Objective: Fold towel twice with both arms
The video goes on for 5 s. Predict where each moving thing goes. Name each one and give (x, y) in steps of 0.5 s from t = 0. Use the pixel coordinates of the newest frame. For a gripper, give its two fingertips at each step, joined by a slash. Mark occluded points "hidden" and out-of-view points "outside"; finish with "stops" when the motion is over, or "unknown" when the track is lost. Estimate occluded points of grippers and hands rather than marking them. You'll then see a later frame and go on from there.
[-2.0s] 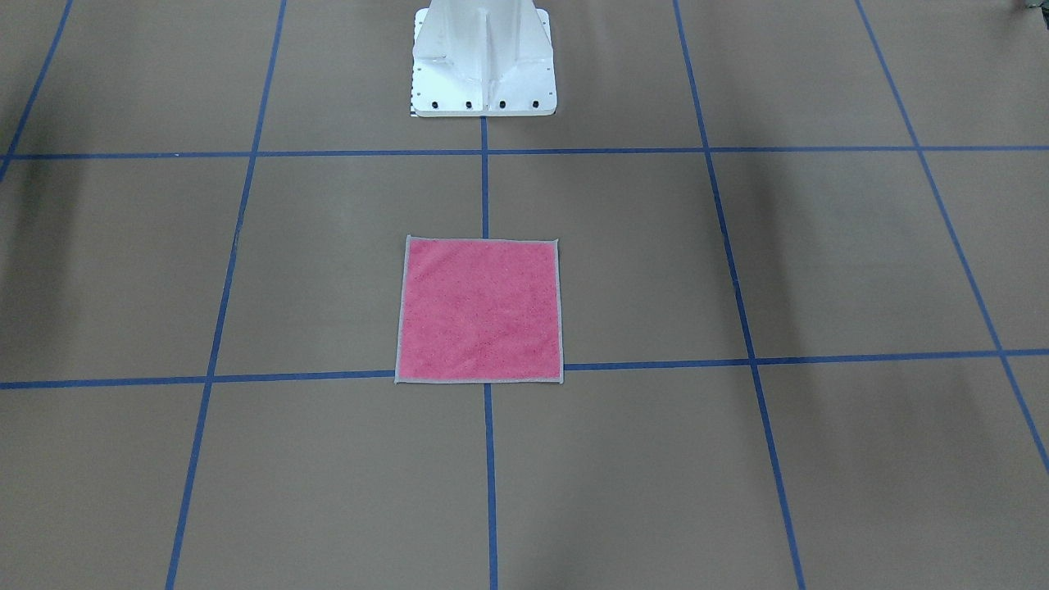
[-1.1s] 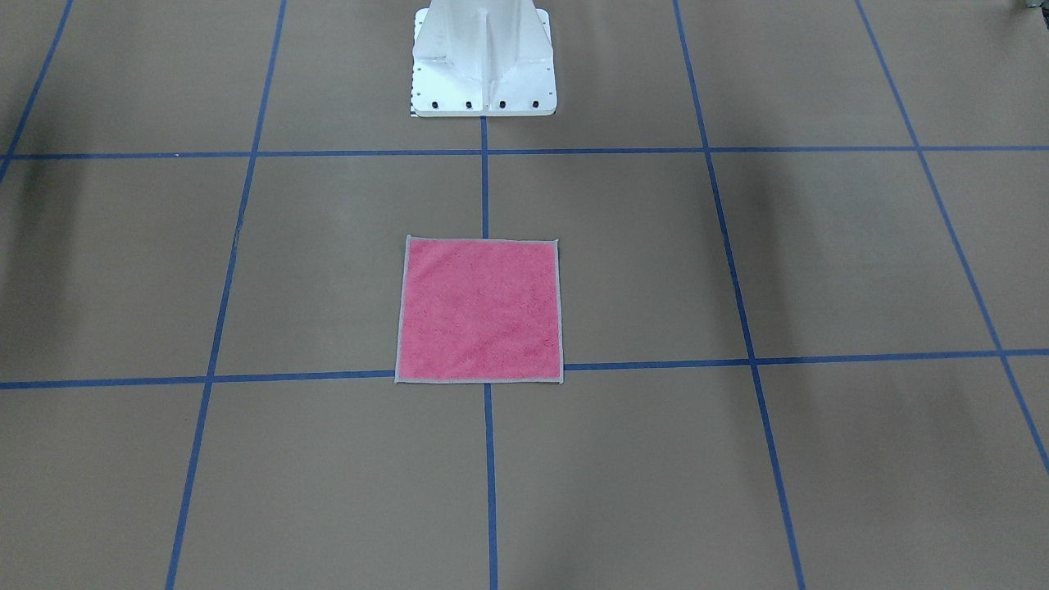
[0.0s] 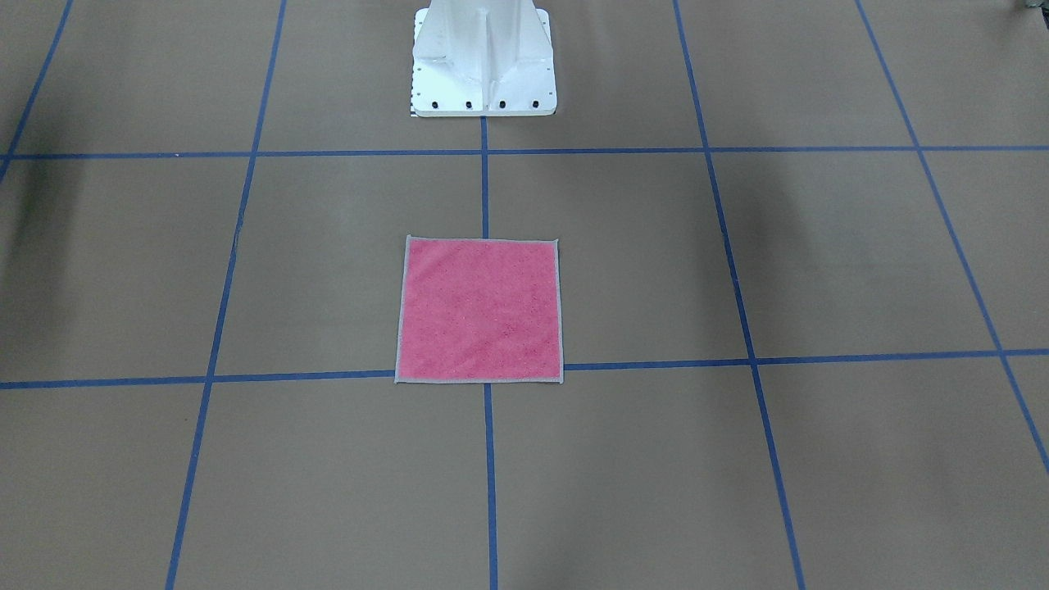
robot's left gripper: outside outside/(1044, 279) (966, 319)/(908, 301) (839, 293)/(788, 284) (723, 266)/(677, 266) (648, 245)/(606, 251) (595, 233)/(556, 242) (567, 241)/(529, 253) (563, 243)/(530, 254) stops
robot's right gripper: outside outside (7, 278)/outside (117, 265)/(55, 265) (226, 254)/(172, 245) (309, 240)/(266, 225) (359, 224)/(327, 212) (364, 224)/(335, 214) stops

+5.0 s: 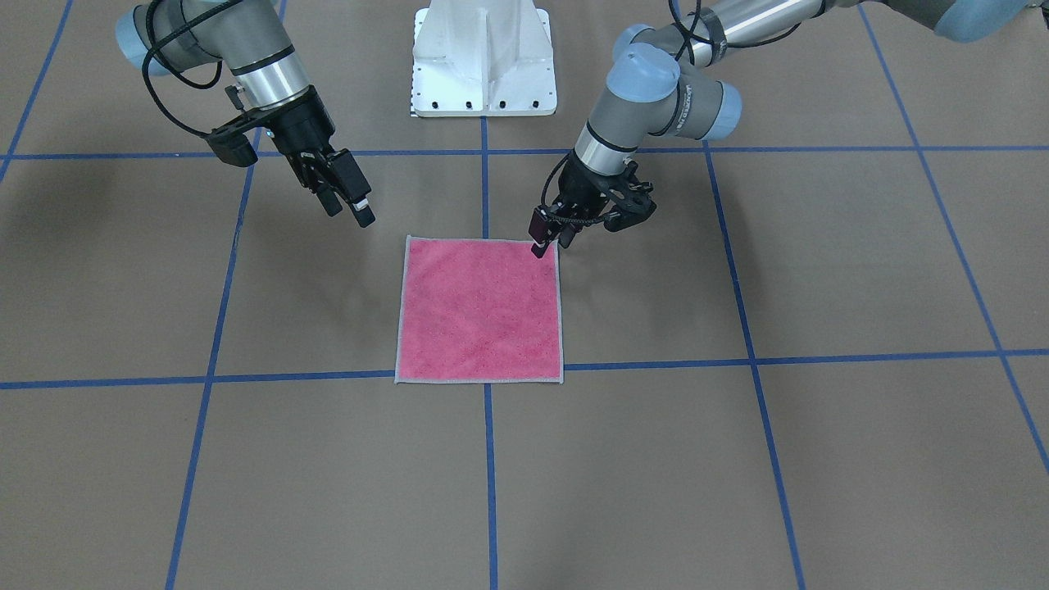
robot's right gripper: (368, 226)/(338, 216) (369, 226)/(339, 215) (371, 225)/(341, 215) (371, 225)/(340, 215) (373, 227)/(342, 217) (396, 238)/(364, 227) (420, 250)/(390, 237) (419, 255)/(396, 243) (420, 251)/(397, 239) stops

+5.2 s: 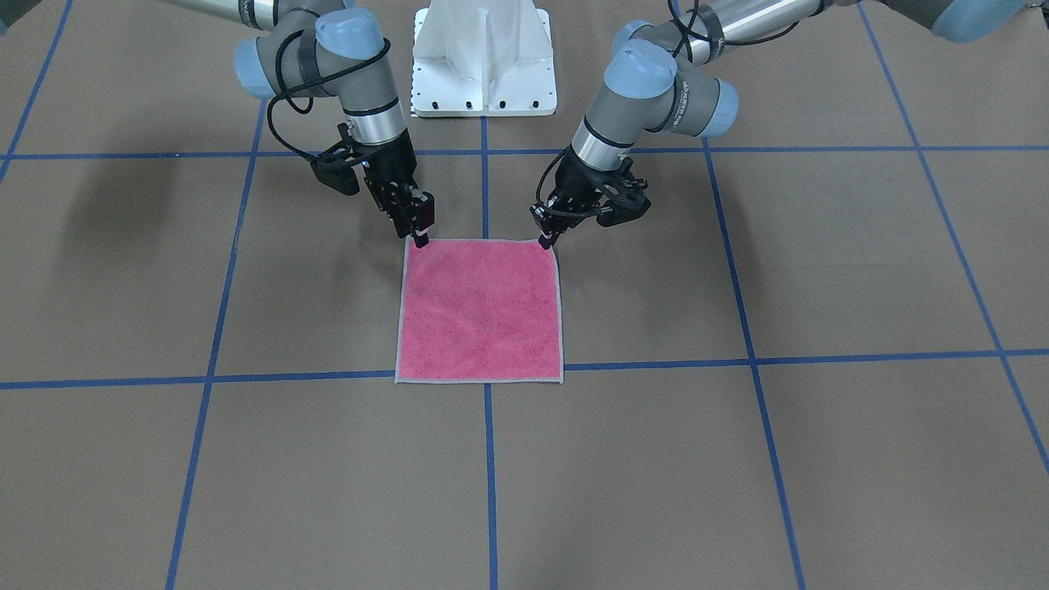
pink and grey towel: (480, 311) (480, 311) (480, 311) (480, 304) (481, 293) (483, 279) (483, 287) (483, 295) (483, 303) (484, 311) (485, 317)
robot's left gripper: (542, 249)/(542, 249) (542, 249)/(541, 249) (541, 248)/(541, 249) (536, 242)/(536, 242) (536, 211)/(536, 211) (547, 215)/(547, 215) (556, 235)/(556, 235) (548, 254)/(548, 254) (553, 270)/(553, 270) (551, 289)/(550, 289) (553, 293)/(552, 294)
robot's right gripper: (423, 246)/(406, 237) (416, 245)/(411, 241) (413, 243)/(413, 243) (414, 238)/(414, 238) (413, 215)/(413, 215) (408, 214)/(407, 214) (405, 232)/(405, 232) (404, 245)/(403, 245) (404, 261)/(403, 261) (403, 272)/(403, 272) (407, 293)/(407, 293)

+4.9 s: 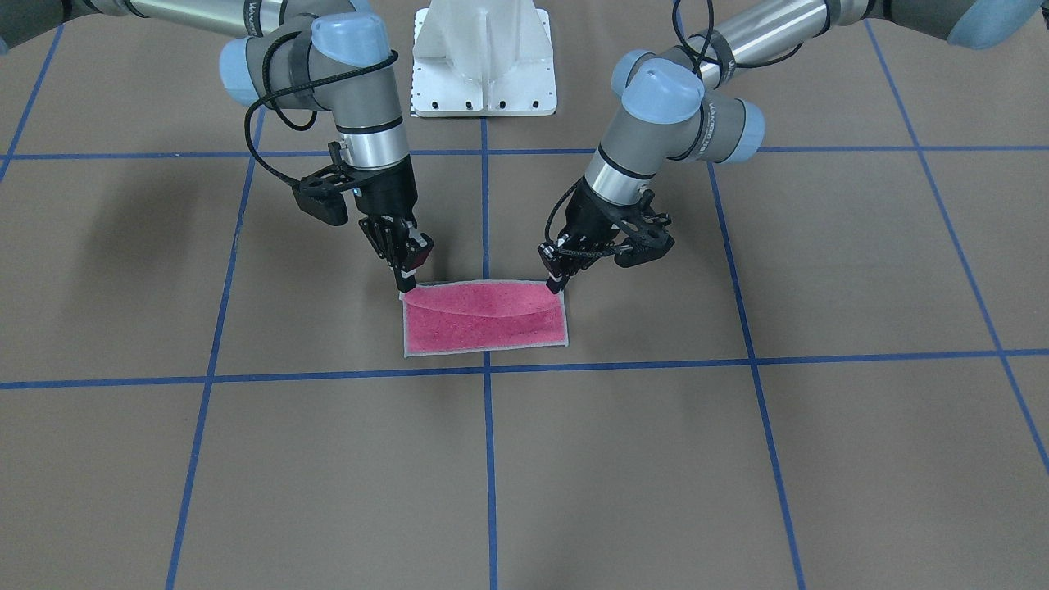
robot's left gripper: (552, 293)/(552, 293) (554, 295)/(554, 296) (558, 300)/(558, 300) (557, 305)/(557, 305) (556, 319)/(555, 319) (564, 326)/(561, 327) (596, 333)/(561, 347) (593, 332)/(554, 346) (573, 321)/(535, 332) (548, 327)/(521, 334) (536, 322)/(521, 326)
robot's right gripper: (408, 290)/(407, 290) (410, 302)/(410, 302) (411, 307)/(410, 307) (408, 311)/(407, 310) (411, 317)/(411, 317) (413, 330)/(399, 320) (411, 337)/(389, 321) (416, 335)/(381, 316) (417, 330)/(369, 309) (386, 332)/(333, 315) (380, 333)/(326, 316)

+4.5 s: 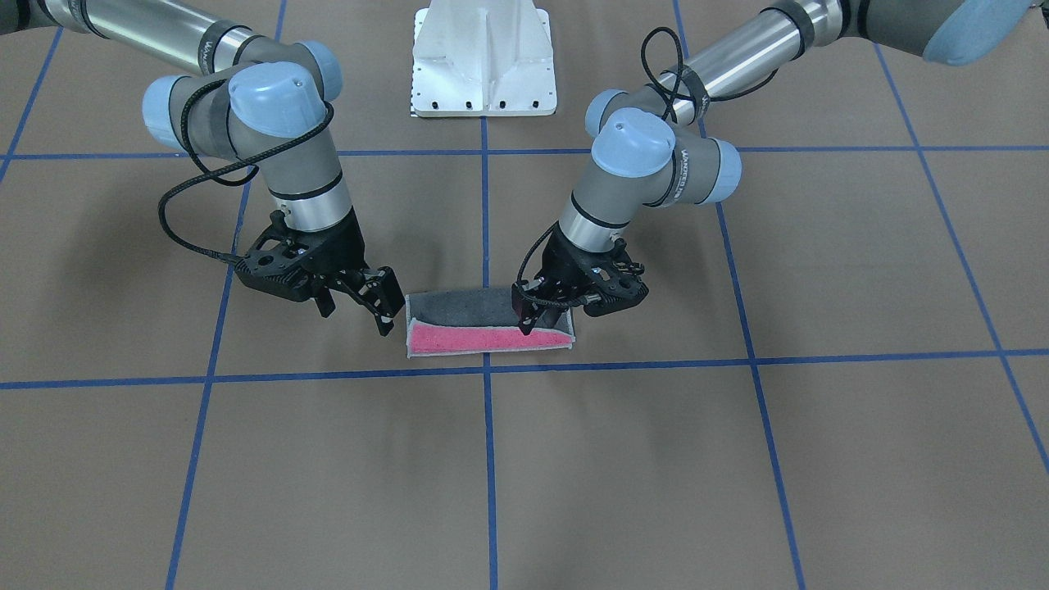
robot's left gripper: (548, 327)/(521, 335) (536, 322)/(521, 326) (529, 321)/(529, 321) (541, 334)/(541, 334) (544, 370)/(544, 370) (540, 386)/(540, 386) (577, 336)/(557, 340) (622, 291)/(575, 298) (614, 289)/(573, 299) (597, 286)/(563, 302) (577, 281)/(551, 297)
robot's right gripper: (387, 332)/(333, 315) (380, 333)/(326, 316) (380, 333)/(326, 316) (379, 333)/(325, 316) (378, 333)/(325, 316) (377, 334)/(323, 317) (366, 337)/(309, 322) (289, 351)/(225, 343) (197, 360)/(125, 361) (186, 360)/(113, 362) (186, 359)/(113, 361)

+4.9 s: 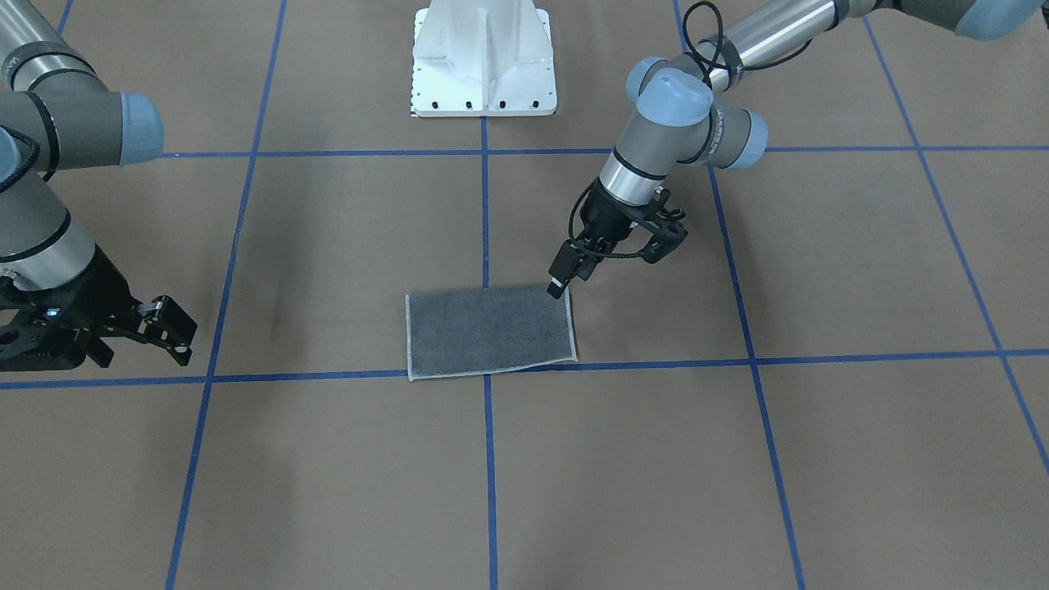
robot's left gripper: (580, 281)/(553, 298) (567, 281)/(549, 292) (562, 283)/(544, 294) (562, 285)/(544, 295) (565, 287)/(546, 297) (567, 290)/(550, 300) (566, 292)/(552, 300) (561, 295)/(556, 297) (554, 295)/(553, 295) (530, 292)/(529, 292) (507, 292)/(506, 293)

